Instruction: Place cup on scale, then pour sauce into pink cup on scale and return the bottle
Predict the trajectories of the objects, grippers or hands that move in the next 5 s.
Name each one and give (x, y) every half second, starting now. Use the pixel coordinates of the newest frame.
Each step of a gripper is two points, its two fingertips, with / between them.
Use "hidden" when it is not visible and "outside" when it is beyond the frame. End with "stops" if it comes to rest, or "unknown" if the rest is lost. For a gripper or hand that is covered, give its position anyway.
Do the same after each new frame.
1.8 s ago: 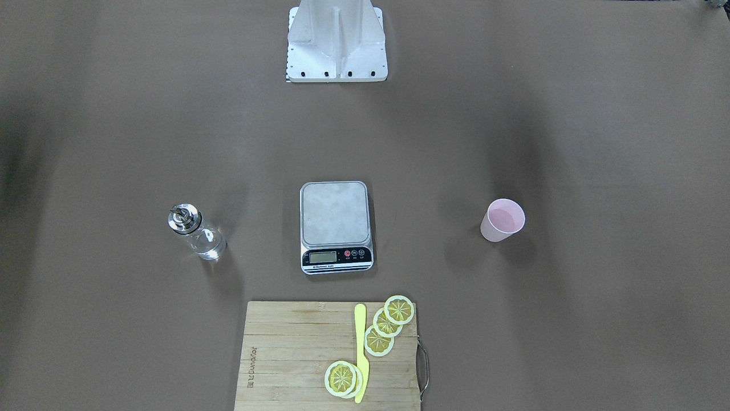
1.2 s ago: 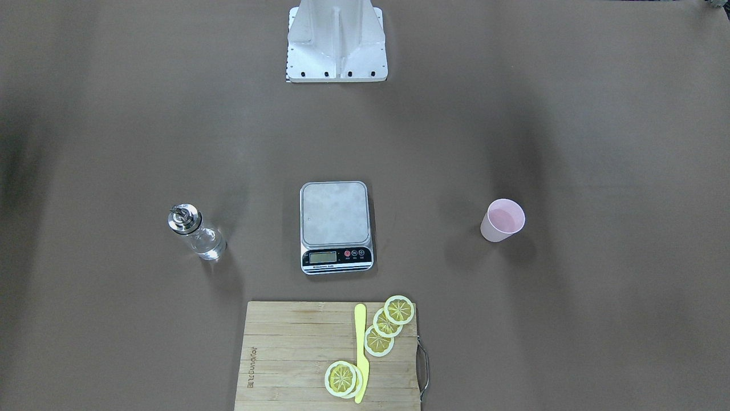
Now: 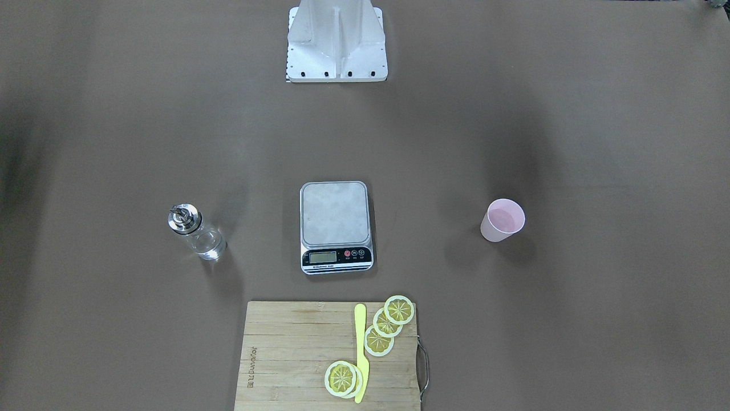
pink plastic cup: (502, 220) (502, 220) (502, 220) (502, 220) (502, 220) (502, 220) (475, 217) (422, 210) (369, 204) (348, 202) (336, 201)
robot's left gripper: outside outside/(722, 222) (624, 212)/(576, 213) (563, 209)/(521, 212) (552, 222)/(517, 224) (539, 218)/(506, 220) (514, 218)/(513, 218) (484, 213)/(483, 214) (392, 199)/(391, 199) (359, 200)/(358, 200) (353, 194)/(351, 194)

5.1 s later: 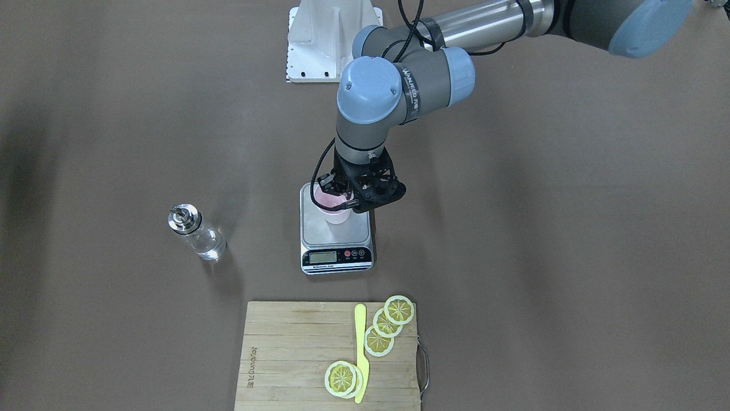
robot's left gripper: (352, 194)/(350, 194) (375, 187)/(342, 196) (465, 180)/(422, 191) (537, 178)/(490, 188) (564, 181)/(517, 189) (577, 182)/(530, 191) stops
robot's right gripper: outside outside outside (70, 177)/(4, 194) (157, 137)/(101, 149) (188, 153)/(139, 162) (201, 179)/(155, 187) (211, 199)/(167, 207) (222, 214)/(178, 221) (221, 225)/(176, 233) (221, 235)/(175, 242)

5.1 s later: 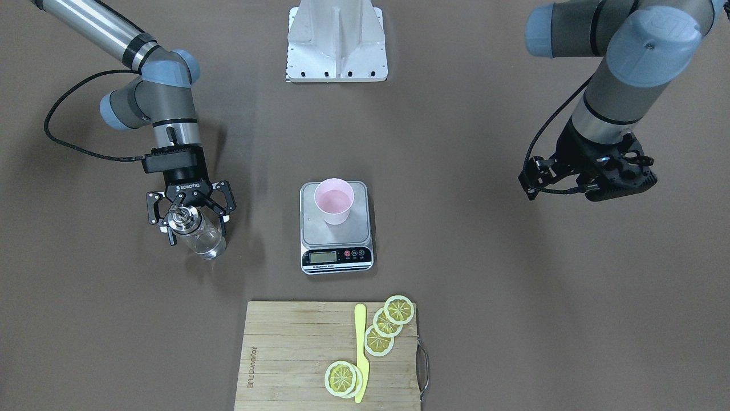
clear glass bottle with metal spout: (198, 233) (197, 235) (195, 237) (194, 240) (209, 220) (224, 200) (237, 185) (243, 187) (246, 191) (246, 201) (225, 207)
robot's left gripper: (578, 186)/(531, 195) (578, 186)/(531, 195) (577, 186)/(531, 195) (579, 186)/(532, 195) (582, 188)/(535, 197) (585, 189)/(538, 200) (588, 193)/(542, 203) stops
robot's right gripper: (221, 235)/(175, 243) (220, 241)/(179, 248) (219, 248)/(185, 254) (212, 253)/(176, 258) (238, 232)/(211, 230) (237, 216)/(223, 207) (245, 203)/(241, 187) (247, 208)/(247, 190) (246, 212)/(245, 195) (251, 218)/(242, 203) (254, 225)/(229, 217)

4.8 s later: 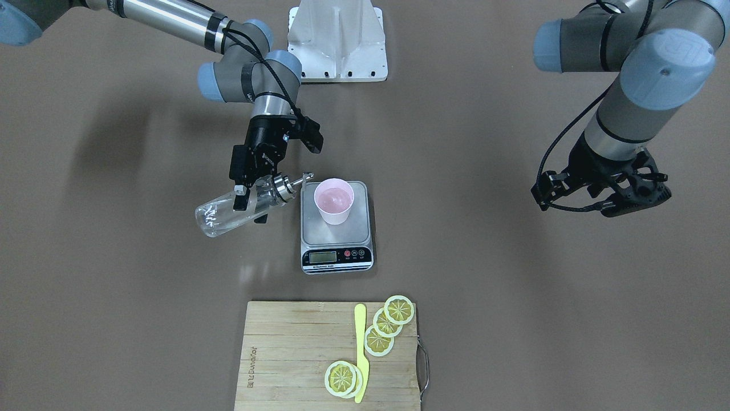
clear glass bottle with metal spout: (245, 207) (195, 208) (148, 211) (136, 224) (128, 231) stops
robot's right gripper: (255, 223)/(237, 212) (225, 224)/(192, 220) (165, 226)/(126, 226) (148, 238)/(113, 240) (143, 243)/(110, 245) (140, 245)/(107, 247) (142, 245)/(108, 248) (141, 236)/(93, 239) (144, 222)/(96, 226) (131, 195)/(84, 200) (111, 151)/(61, 160)

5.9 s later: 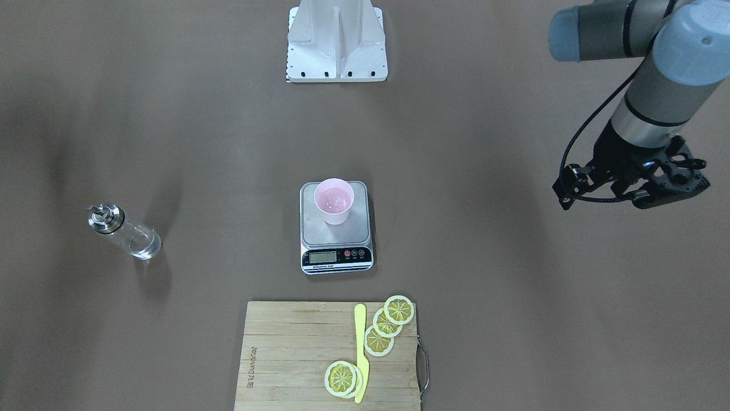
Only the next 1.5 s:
robot's left gripper: (616, 194)/(567, 205) outside/(697, 212) outside outside

